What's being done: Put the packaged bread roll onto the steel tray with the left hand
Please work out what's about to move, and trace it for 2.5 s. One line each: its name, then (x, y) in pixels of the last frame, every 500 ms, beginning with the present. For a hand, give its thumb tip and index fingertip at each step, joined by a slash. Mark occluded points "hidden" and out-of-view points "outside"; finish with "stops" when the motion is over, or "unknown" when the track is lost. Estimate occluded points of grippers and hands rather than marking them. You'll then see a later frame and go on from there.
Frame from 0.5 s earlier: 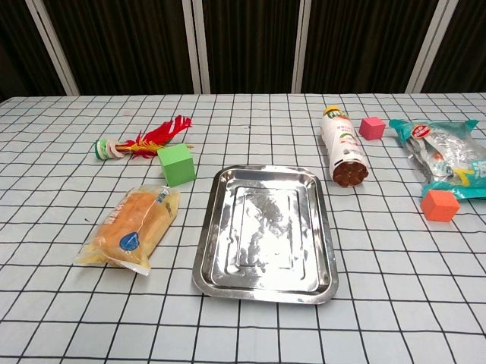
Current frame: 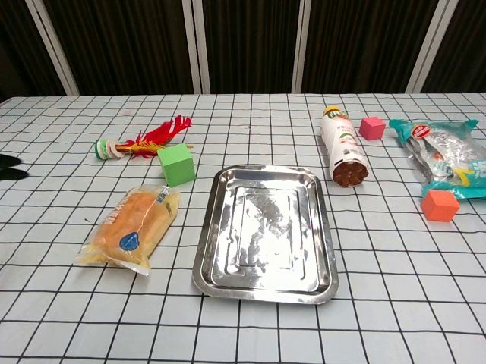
packaged bread roll: (132, 228) (132, 228) (139, 213) (152, 212) (240, 201) (292, 231)
left robot hand: (0, 243)/(28, 175) (77, 250)/(153, 179) (102, 248)/(180, 195) (128, 245)/(179, 206) (216, 231)/(273, 180) (257, 244)/(333, 168)

